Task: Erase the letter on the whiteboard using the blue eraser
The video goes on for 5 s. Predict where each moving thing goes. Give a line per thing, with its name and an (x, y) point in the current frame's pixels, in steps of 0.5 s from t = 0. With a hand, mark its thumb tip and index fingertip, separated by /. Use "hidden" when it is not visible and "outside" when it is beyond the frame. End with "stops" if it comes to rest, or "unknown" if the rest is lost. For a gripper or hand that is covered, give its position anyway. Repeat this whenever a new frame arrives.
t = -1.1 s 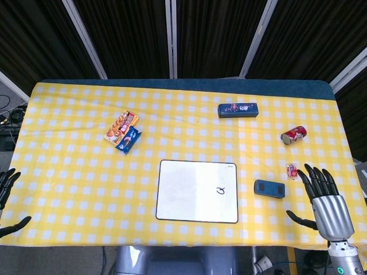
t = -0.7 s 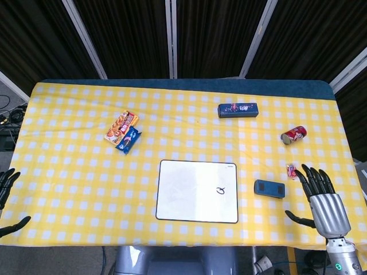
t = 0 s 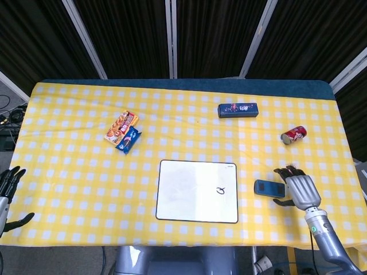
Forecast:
blue eraser: (270, 189) (269, 188) (261, 186) (237, 185) (230, 189) (223, 199) (227, 188) (229, 185) (218, 211) (233, 189) (255, 180)
right robot hand: (274, 200)/(274, 170) (270, 197)/(270, 174) (260, 193)/(261, 176) (236, 192)/(236, 174) (228, 196)/(226, 179) (222, 207)/(218, 190) (225, 197)/(223, 176) (228, 193)/(227, 174) (218, 219)/(210, 202) (233, 198)/(232, 176) (259, 195)/(255, 165)

